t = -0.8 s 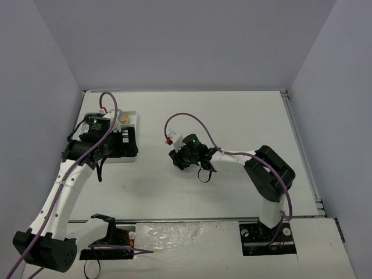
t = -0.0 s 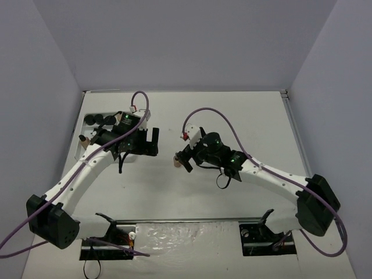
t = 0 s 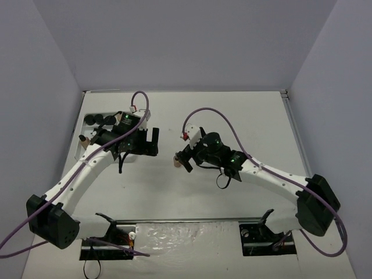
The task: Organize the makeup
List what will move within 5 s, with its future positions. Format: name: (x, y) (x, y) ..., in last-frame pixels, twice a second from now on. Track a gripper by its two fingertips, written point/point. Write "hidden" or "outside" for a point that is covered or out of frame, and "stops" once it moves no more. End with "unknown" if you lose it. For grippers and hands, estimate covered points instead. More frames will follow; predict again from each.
beige foundation bottle with clear cap: (177, 160) (177, 160) (177, 160) (177, 160) (162, 144) (135, 135) (130, 139) (129, 140) stops
robot's left gripper: (138, 149)/(158, 151) (166, 151)/(184, 157) (171, 157)/(183, 161) (174, 160)/(183, 162) (171, 155)/(177, 156) (130, 136)/(136, 135) (128, 139)/(134, 138) (128, 142)/(133, 141) (126, 144)/(132, 143) (125, 144)/(131, 143) (123, 145)/(132, 144)
robot's right gripper: (179, 161)/(192, 145) (209, 150)/(229, 140) (217, 149)/(238, 142) (219, 148)/(240, 141) (218, 148)/(239, 141) (217, 149)/(238, 142) stops

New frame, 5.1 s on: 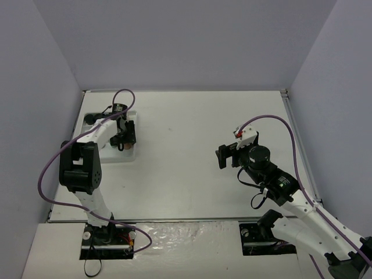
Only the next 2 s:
robot's left gripper: (123, 146)/(133, 144) (121, 141)/(132, 139) (92, 134)/(114, 131) (55, 171)/(84, 163) (47, 194)/(77, 183)
robot's right gripper: (216, 152)/(237, 143) (216, 150)/(237, 141) (230, 137)/(253, 132) (263, 137)/(290, 138) (272, 144)/(300, 145)

